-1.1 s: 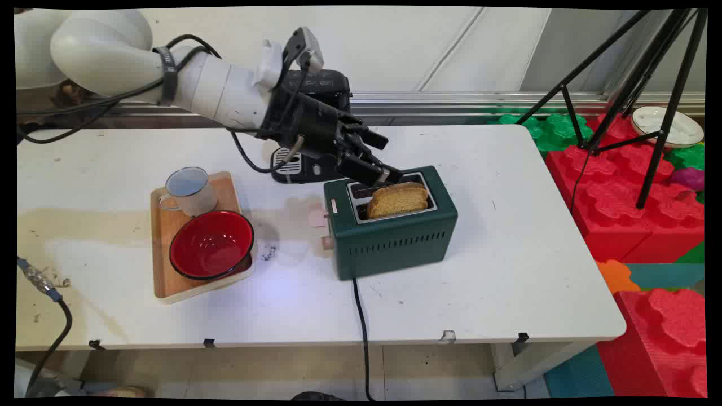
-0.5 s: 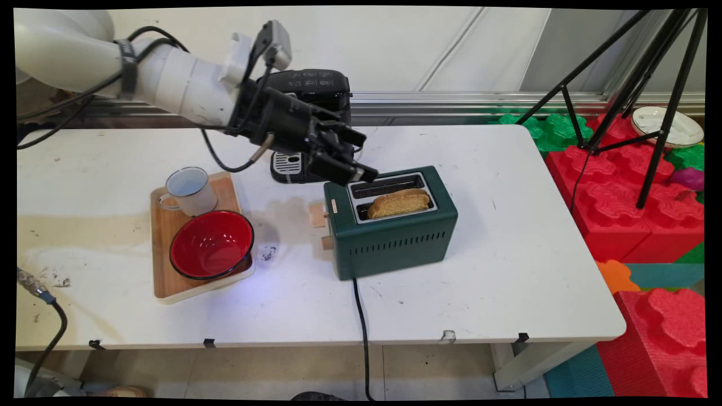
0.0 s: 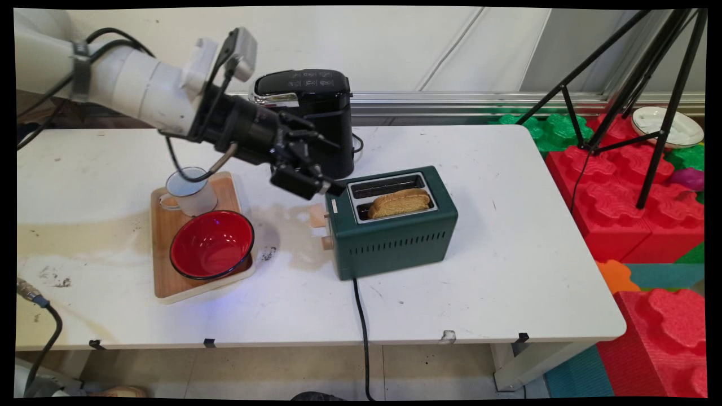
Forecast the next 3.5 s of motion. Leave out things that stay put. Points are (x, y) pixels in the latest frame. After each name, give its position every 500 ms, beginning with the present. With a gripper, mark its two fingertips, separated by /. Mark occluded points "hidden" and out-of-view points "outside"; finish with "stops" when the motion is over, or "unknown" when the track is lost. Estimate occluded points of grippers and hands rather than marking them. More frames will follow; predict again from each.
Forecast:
beige toaster lever: (317, 215) (317, 215) (317, 215) (317, 215) (317, 215) (318, 221) (319, 227) (319, 231)
black robot gripper: (343, 189)/(335, 150) (312, 211)/(312, 169) (303, 208)/(303, 188) (305, 203)/(306, 199) (312, 208)/(314, 203) (316, 215)/(317, 211) (319, 223)/(320, 218) (322, 229)/(323, 224)

